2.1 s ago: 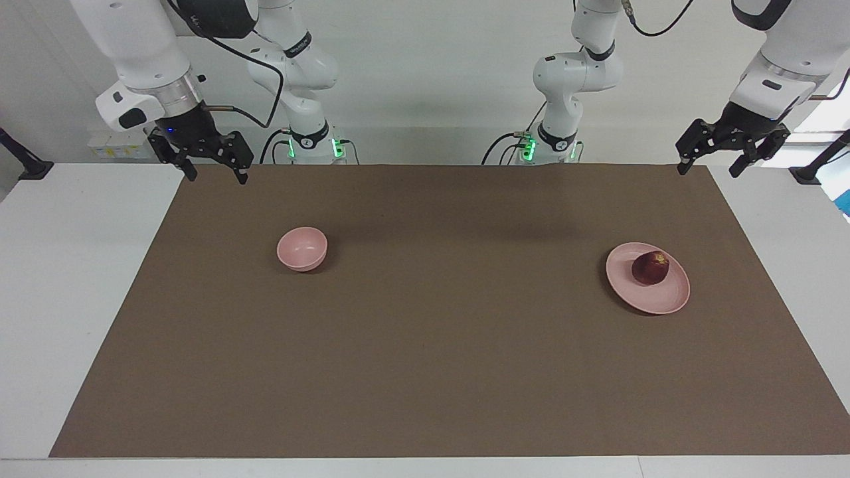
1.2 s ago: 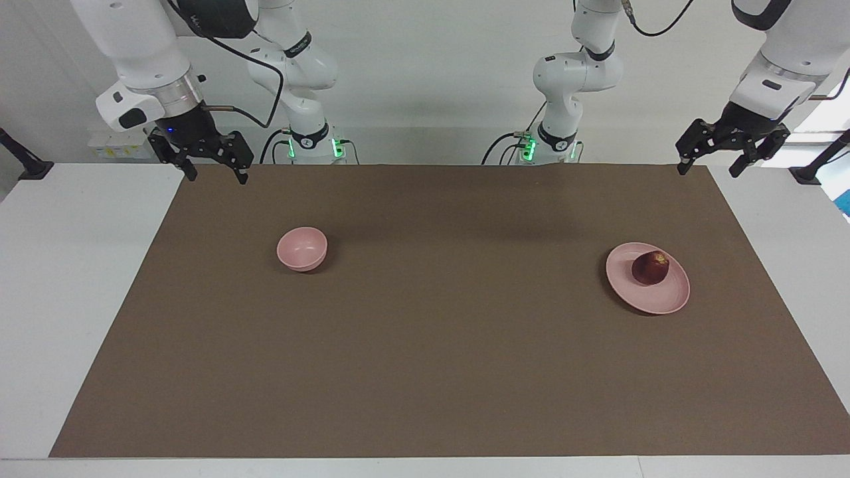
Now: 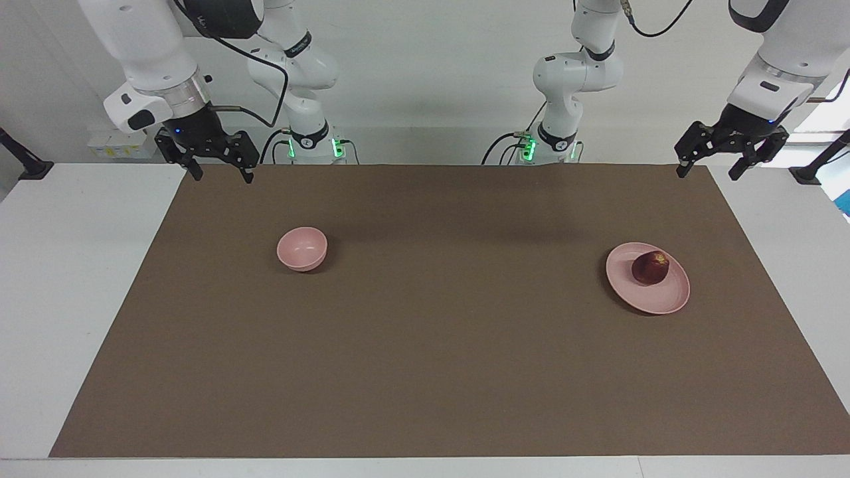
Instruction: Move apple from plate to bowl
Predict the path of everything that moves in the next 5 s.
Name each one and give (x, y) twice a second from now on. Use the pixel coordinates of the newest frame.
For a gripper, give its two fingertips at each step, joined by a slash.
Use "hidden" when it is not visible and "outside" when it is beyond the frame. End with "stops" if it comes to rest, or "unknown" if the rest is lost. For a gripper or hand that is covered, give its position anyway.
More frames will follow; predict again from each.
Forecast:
dark red apple: (651, 267) (651, 267) (651, 267) (651, 267) (650, 267) (649, 266) (636, 262) (575, 254) (503, 251) (480, 244) (472, 239)
robot's left gripper: (683, 175)/(732, 177) (673, 223)/(718, 224) (667, 264)/(707, 265) (649, 281)/(686, 281) (645, 264)/(672, 265) (646, 264)/(668, 264) (649, 255)/(671, 256) (582, 244)/(600, 250) (501, 239)/(519, 244) (484, 233)/(502, 239) (472, 229)/(490, 235)
robot's right gripper: (201, 177)/(248, 179) (218, 178)/(262, 182) (256, 200)/(295, 209) (293, 223)/(328, 235) (335, 237)/(366, 251) (373, 238)/(400, 254) (392, 234)/(417, 253) (396, 233)/(420, 252) (426, 237)/(447, 259) (439, 238)/(459, 261) (455, 238)/(472, 262)

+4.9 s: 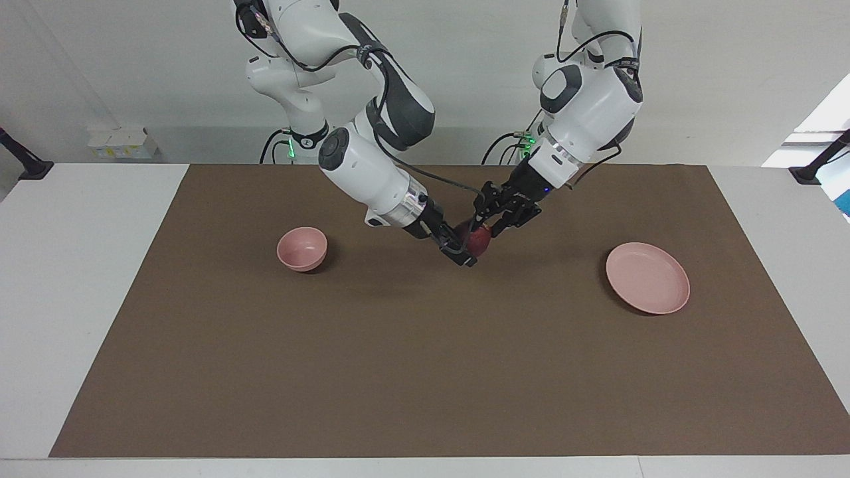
dark red apple: (471, 239) (475, 240) (477, 242) (467, 244) (430, 250) (369, 261) (320, 258) (304, 244) (300, 248) (304, 253) (305, 252)
robot's left gripper: (472, 229)/(490, 235) (475, 231)/(493, 237) (473, 228)/(499, 236) (509, 233)/(545, 240) (571, 239)/(613, 240) (620, 200)/(668, 203) (626, 197)/(675, 198) (653, 194)/(702, 193) (662, 180)/(711, 179) (659, 177)/(708, 177) (656, 168)/(704, 169)
robot's right gripper: (454, 237)/(472, 261) (461, 242)/(474, 259) (461, 243)/(473, 260) (457, 246)/(469, 262) (415, 255)/(431, 268) (352, 268)/(376, 274) (299, 268)/(325, 272) (291, 248)/(316, 252) (284, 258)/(308, 261) (269, 248)/(306, 253) (234, 214)/(277, 218)

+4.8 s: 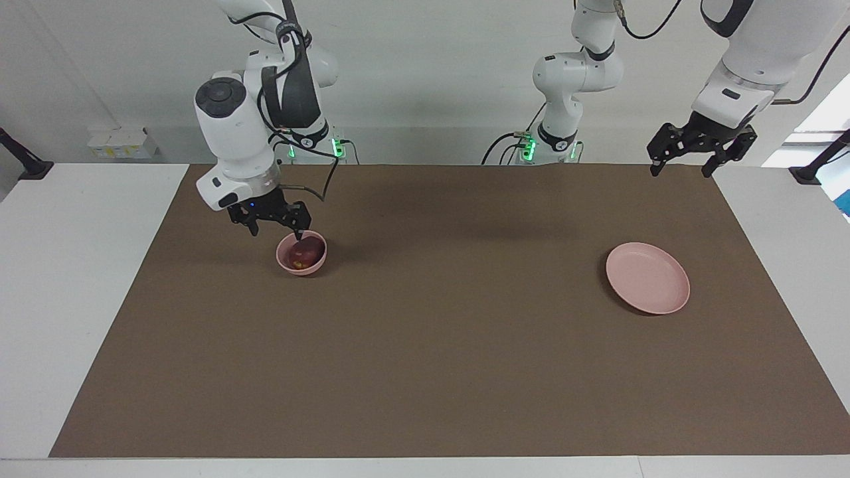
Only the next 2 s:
robot's right gripper: (257, 233)/(297, 237) (215, 191)/(259, 196) (206, 165)/(251, 169) (204, 164)/(250, 169) (199, 158)/(247, 162)

